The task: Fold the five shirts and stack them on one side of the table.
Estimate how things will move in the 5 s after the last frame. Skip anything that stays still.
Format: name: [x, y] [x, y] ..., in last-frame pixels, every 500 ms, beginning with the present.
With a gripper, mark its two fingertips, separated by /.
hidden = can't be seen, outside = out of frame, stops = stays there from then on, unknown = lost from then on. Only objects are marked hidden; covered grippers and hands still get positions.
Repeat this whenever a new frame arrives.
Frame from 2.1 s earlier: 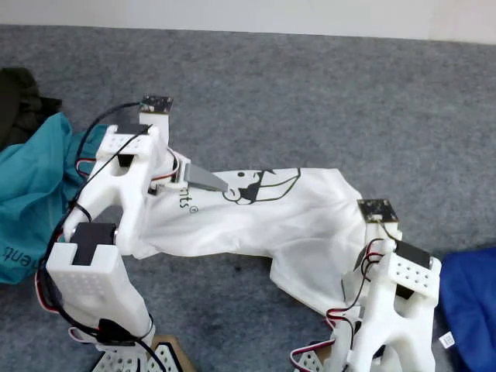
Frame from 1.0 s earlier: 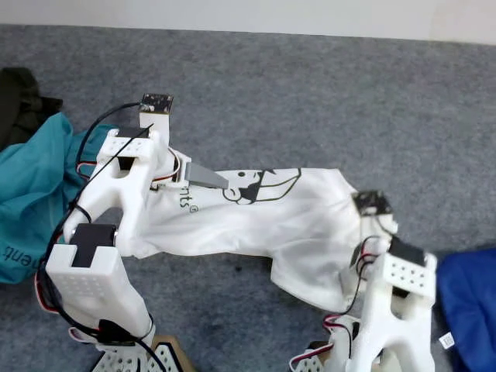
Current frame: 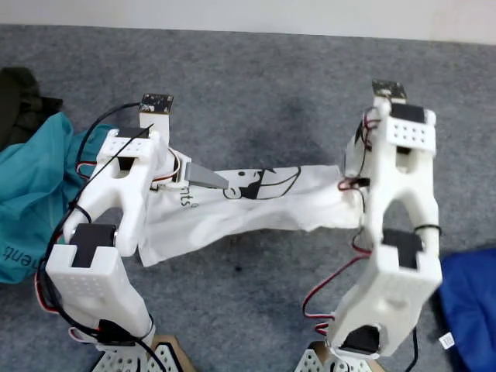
white printed T-shirt: [247, 202] [251, 207] [254, 211] [257, 215] [258, 215] [258, 215] [258, 215] [258, 215] [255, 213] [249, 206] [248, 202]
right gripper: [360, 171]/[353, 172] [360, 214]/[353, 214] [360, 257]/[353, 256] [359, 290]/[351, 290] [355, 289]/[346, 290] [350, 288]/[340, 289] [345, 286]/[335, 288] [337, 281]/[331, 282] [339, 262]/[333, 263] [350, 219]/[344, 221] [347, 184]/[341, 186]

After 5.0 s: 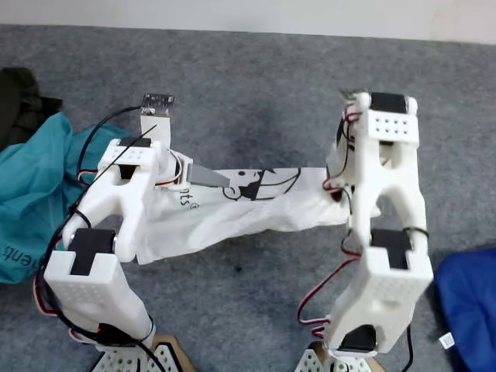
white printed T-shirt: [248, 202] [249, 204] [258, 215] [258, 215] [258, 215] [258, 215] [258, 215] [252, 209] [249, 205] stops
right gripper: [347, 184]/[341, 186] [349, 163]/[343, 164] [366, 184]/[358, 186] [360, 244]/[352, 247] [356, 280]/[349, 283] [354, 279]/[348, 282] [355, 275]/[350, 277] [357, 228]/[351, 230] [355, 189]/[349, 192] [353, 178]/[346, 180] [350, 167]/[343, 169]

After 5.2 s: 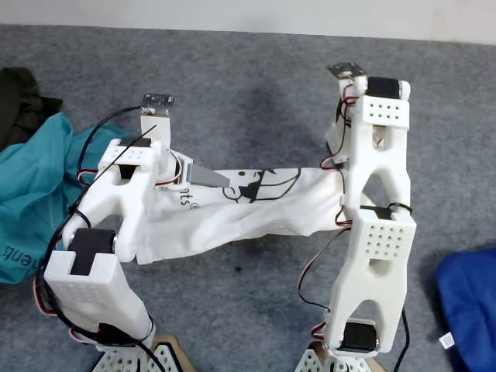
right gripper: [349, 163]/[342, 164] [354, 194]/[346, 196] [360, 226]/[351, 228] [350, 230]/[342, 232] [337, 226]/[330, 229] [327, 213]/[320, 216] [317, 205]/[310, 208] [309, 188]/[303, 190] [301, 190]/[294, 193] [292, 198]/[286, 201] [291, 205]/[285, 208]

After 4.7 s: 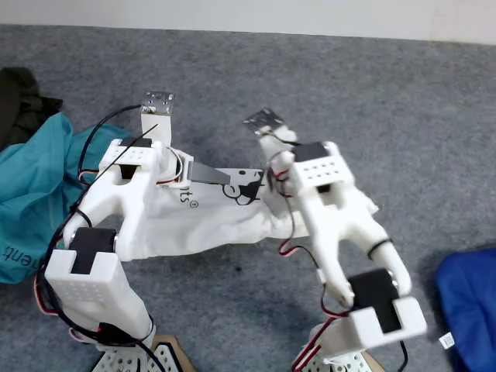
left gripper: [157, 191]/[230, 181] [157, 191]/[230, 181] [157, 191]/[230, 181] [147, 191]/[220, 179] [130, 191]/[203, 175] [129, 212]/[205, 195] [130, 209]/[186, 198] [130, 206]/[167, 200] [133, 207]/[151, 205] [138, 206]/[144, 206] [151, 203]/[156, 203]
right gripper: [288, 202]/[282, 205] [293, 207]/[286, 210] [299, 212]/[291, 216] [316, 223]/[306, 226] [341, 238]/[329, 239] [343, 249]/[331, 250] stops

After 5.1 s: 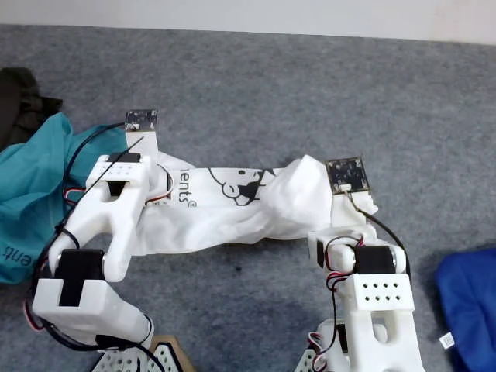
white printed T-shirt: [249, 203] [259, 202] [276, 201] [292, 199] [305, 199] [307, 200] [306, 201] stops
left gripper: [154, 203]/[160, 203] [177, 196]/[183, 197] [226, 186]/[231, 187] [276, 186]/[281, 187] [318, 187]/[323, 190] [317, 193]/[329, 194] [284, 183]/[328, 178] [251, 174]/[327, 162] [235, 176]/[320, 159] [230, 184]/[310, 166] [227, 191]/[314, 162]
right gripper: [341, 251]/[330, 253] [341, 252]/[330, 253] [351, 252]/[340, 252] [370, 254]/[360, 252] [384, 257]/[375, 253] [383, 252]/[373, 249] [374, 231]/[364, 228] [365, 210]/[355, 207] [354, 199]/[344, 197] [341, 195]/[330, 194] [334, 193]/[323, 193]

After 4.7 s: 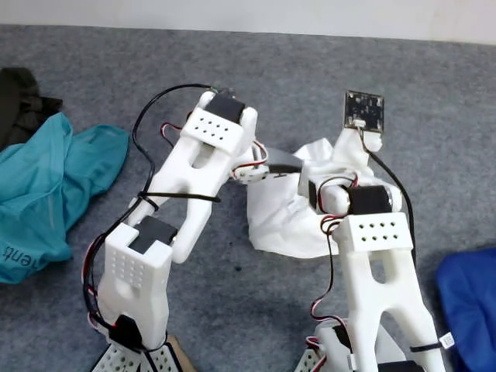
white printed T-shirt: [304, 202] [304, 202] [304, 202] [304, 202] [304, 202] [304, 202] [304, 202] [307, 206] [311, 210] [315, 215] [319, 216]
left gripper: [228, 188]/[305, 168] [227, 193]/[319, 157] [220, 186]/[284, 167] [220, 171]/[231, 169] [204, 157]/[214, 157] [208, 151]/[216, 151] [229, 166]/[236, 167] [249, 184]/[255, 186] [263, 197]/[268, 200] [275, 208]/[281, 211] [270, 203]/[275, 206]
right gripper: [336, 193]/[325, 192] [332, 194]/[322, 193] [332, 196]/[321, 195] [333, 197]/[323, 196] [340, 199]/[330, 198] [340, 201]/[329, 199] [337, 212]/[327, 211] [344, 230]/[336, 230] [354, 239]/[347, 239] [363, 242]/[356, 241] [363, 225]/[356, 224]

